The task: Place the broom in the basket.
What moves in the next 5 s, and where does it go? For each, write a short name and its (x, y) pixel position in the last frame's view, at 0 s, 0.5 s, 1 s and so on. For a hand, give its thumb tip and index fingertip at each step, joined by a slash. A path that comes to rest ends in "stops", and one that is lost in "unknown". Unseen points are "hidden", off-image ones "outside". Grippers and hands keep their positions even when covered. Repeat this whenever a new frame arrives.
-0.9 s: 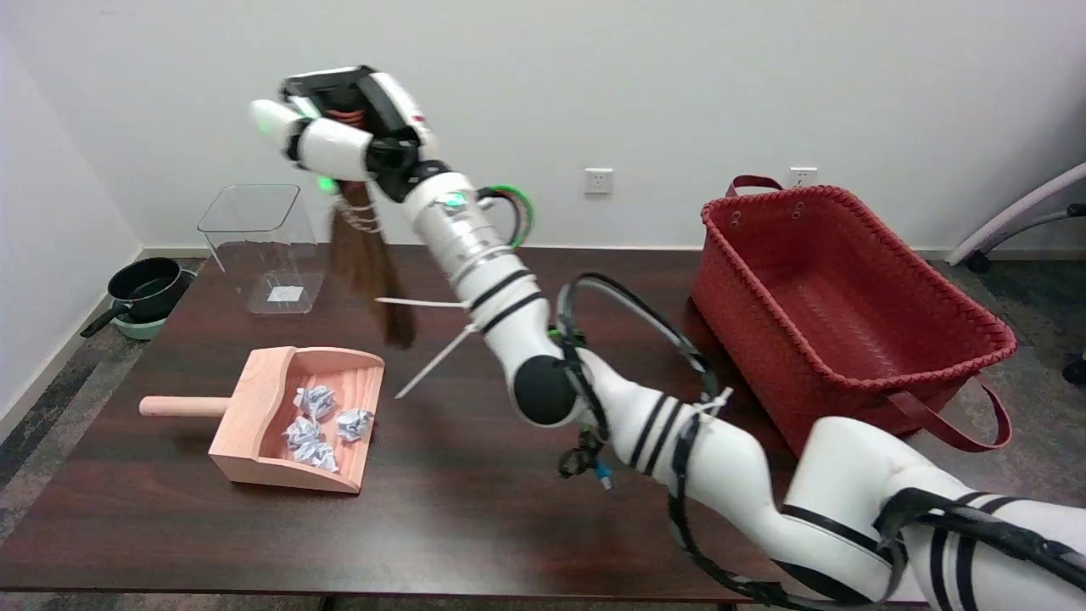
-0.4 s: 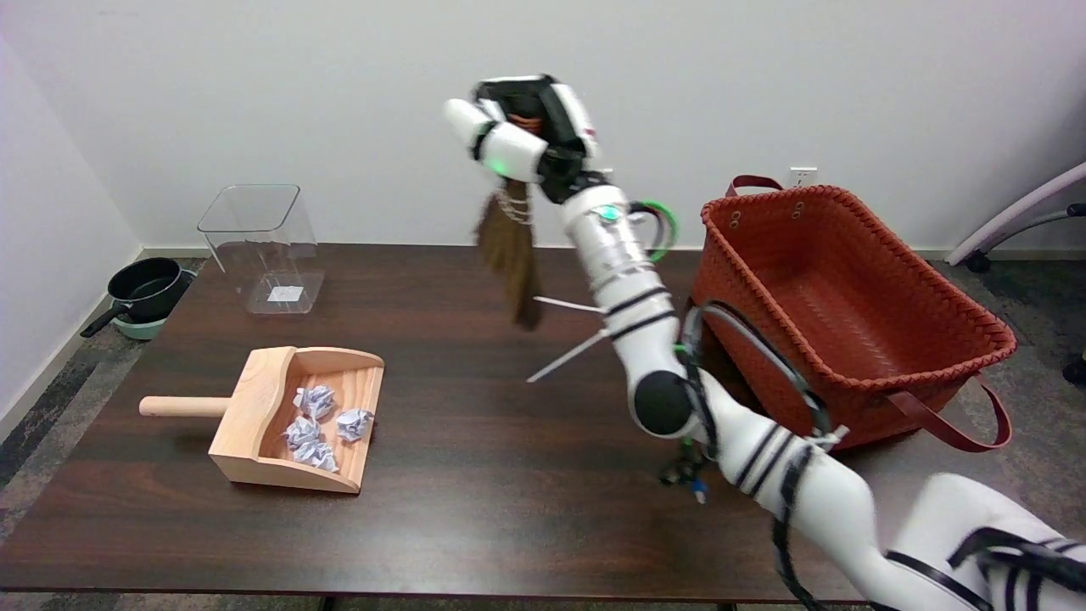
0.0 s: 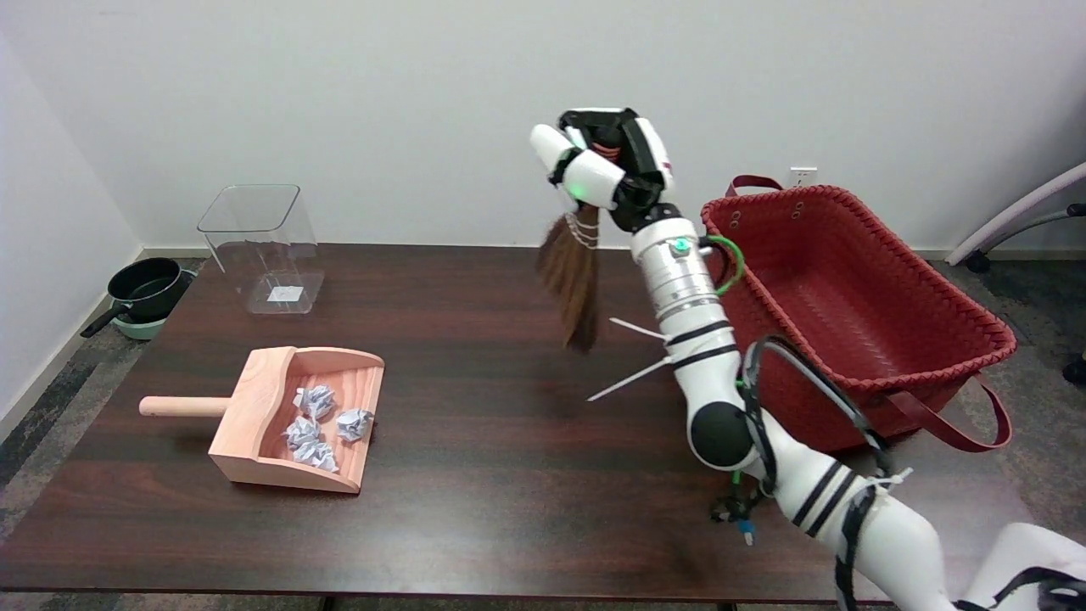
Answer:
brown straw hand broom: (579, 248) (677, 210) (769, 171) (793, 152) (809, 155) (812, 185) (811, 222) (810, 259) (801, 280) (799, 287) (800, 298)
five-fingered robot hand: (538, 134)/(572, 137) (643, 95)/(675, 97) (745, 41)/(779, 41) (774, 12)/(807, 12) (797, 7)/(830, 6) (796, 43)/(828, 41) (781, 95)/(812, 94) (766, 147)/(796, 146) (745, 185)/(775, 181) (739, 201)/(768, 193) (739, 212)/(763, 197)

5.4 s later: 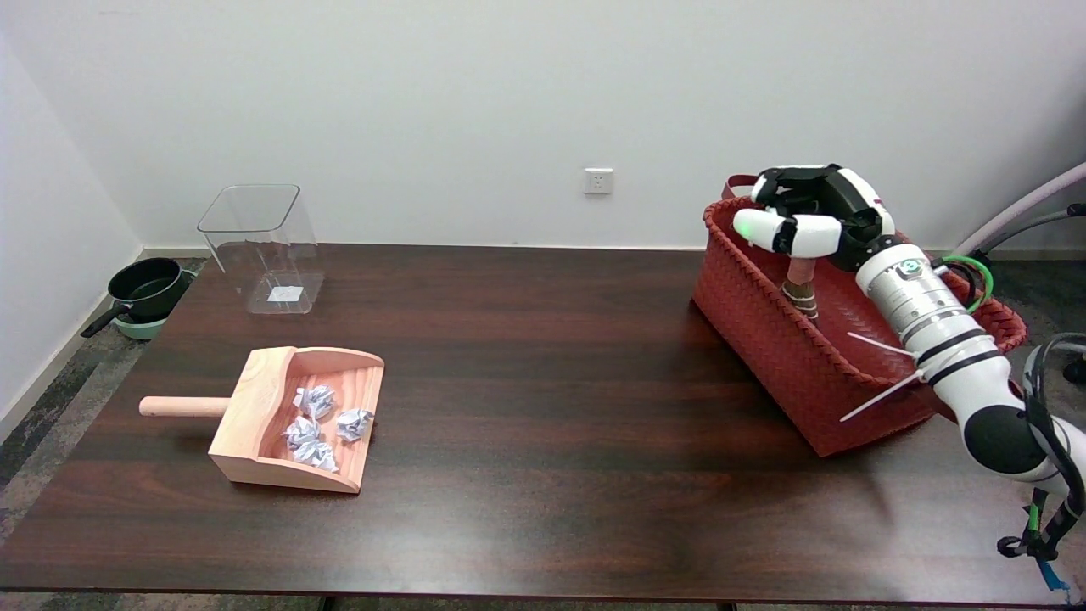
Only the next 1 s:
five-fingered robot hand: (740, 221)/(758, 199) (750, 236)/(748, 166) (804, 246)/(801, 119)

